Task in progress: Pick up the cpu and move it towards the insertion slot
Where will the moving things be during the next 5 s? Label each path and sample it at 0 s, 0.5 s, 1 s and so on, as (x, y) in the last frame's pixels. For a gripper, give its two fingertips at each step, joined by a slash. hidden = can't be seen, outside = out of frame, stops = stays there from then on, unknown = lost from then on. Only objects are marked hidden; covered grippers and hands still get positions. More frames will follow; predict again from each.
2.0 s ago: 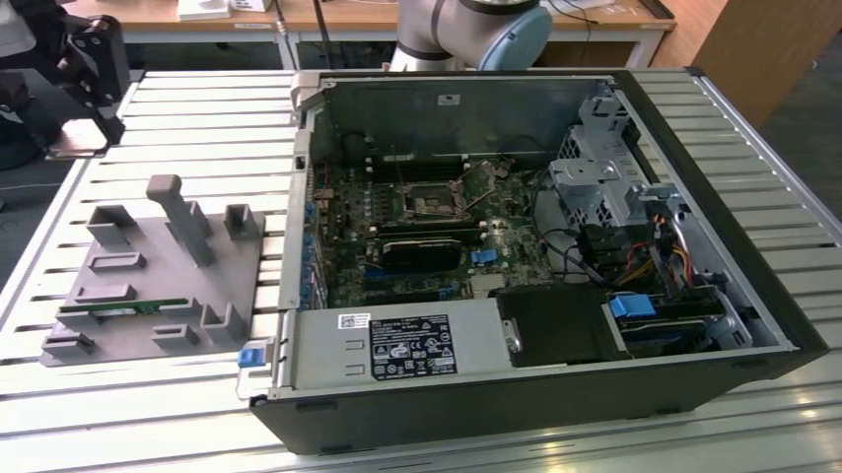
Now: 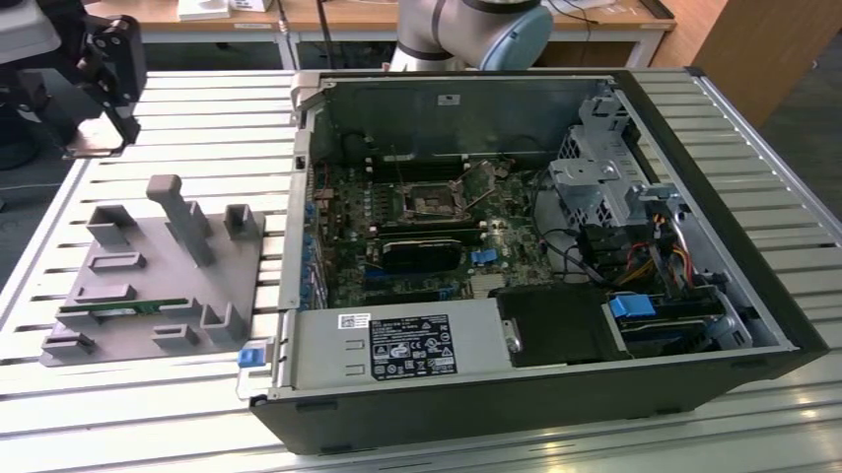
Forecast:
square silver CPU: (97, 137) (101, 137) (106, 136) (112, 135) (119, 135) (127, 135) (136, 135) (144, 133) (149, 131) (155, 128) (168, 128)
gripper: (127, 135)/(72, 137) (131, 135)/(76, 137) (135, 134)/(81, 137) (141, 134)/(87, 137) (149, 134)/(95, 136) (158, 134)/(104, 136) (167, 133)/(113, 136) (177, 133)/(123, 135) (178, 129)/(125, 131) (186, 126)/(133, 129) (199, 125)/(146, 127)

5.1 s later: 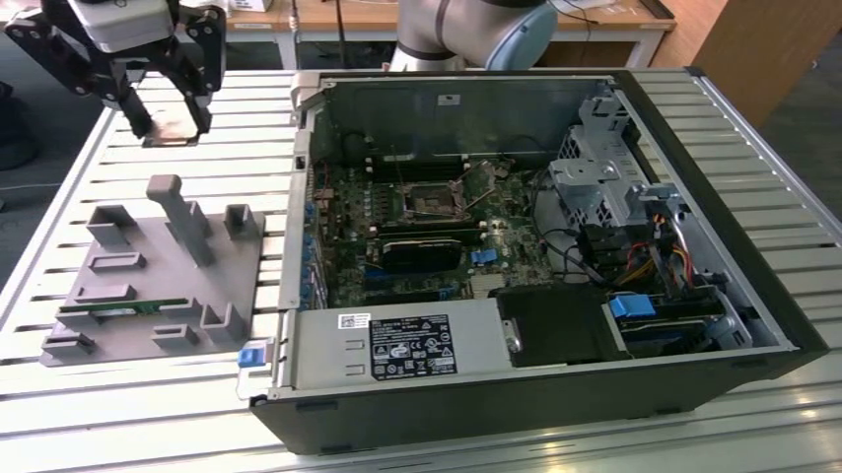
square silver CPU: (171, 127) (186, 126) (202, 125) (217, 124) (230, 124) (240, 123) (248, 122) (262, 122) (277, 121) (291, 120) (304, 119)
gripper: (202, 125)/(149, 127) (218, 124)/(165, 126) (235, 123)/(183, 125) (250, 122)/(198, 124) (259, 122)/(207, 124) (269, 121)/(218, 123) (278, 121)/(227, 123) (290, 121)/(240, 123) (306, 120)/(256, 122) (319, 119)/(270, 121) (331, 119)/(282, 121)

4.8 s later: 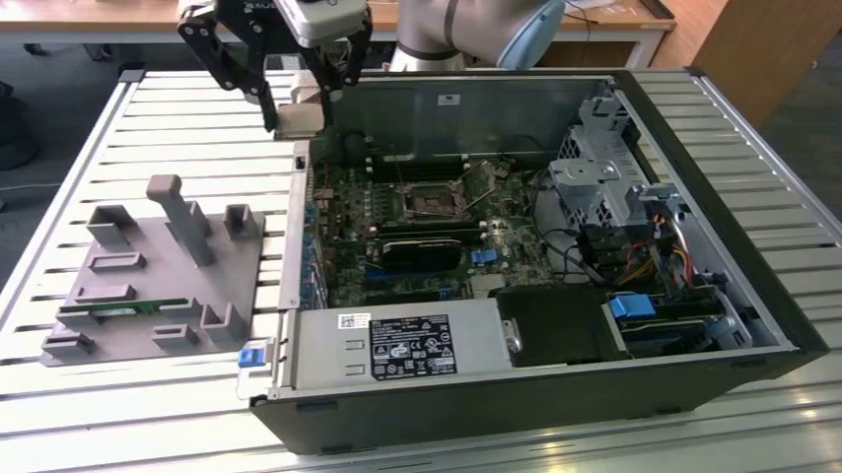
square silver CPU: (299, 120) (311, 119) (323, 118) (335, 118) (346, 117) (357, 116) (368, 115) (380, 112) (390, 108) (399, 106) (406, 104)
gripper: (327, 119)/(277, 121) (338, 118)/(289, 120) (350, 118)/(301, 119) (362, 117)/(313, 118) (373, 116)/(325, 118) (382, 116)/(335, 117) (394, 114)/(346, 116) (405, 111)/(359, 113) (414, 108)/(368, 109) (422, 105)/(377, 107) (430, 104)/(385, 105)

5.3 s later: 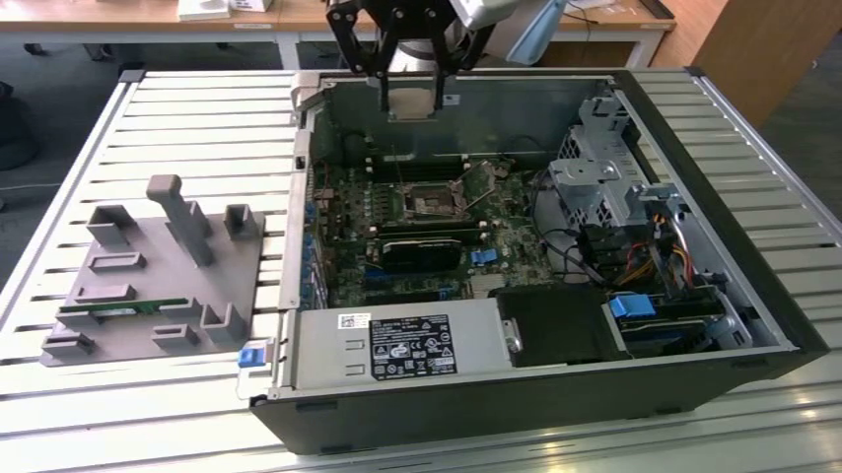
square silver CPU: (410, 102) (417, 101) (424, 99) (431, 97) (434, 93) (434, 89) (434, 85) (434, 81) (435, 76) (439, 72) (445, 71)
gripper: (434, 103)/(389, 104) (441, 101)/(396, 103) (447, 100)/(403, 101) (454, 98)/(410, 99) (456, 94)/(413, 96) (456, 90)/(413, 91) (455, 86)/(413, 88) (454, 81)/(412, 82) (453, 76)/(412, 77) (460, 74)/(419, 75) (464, 71)/(424, 72)

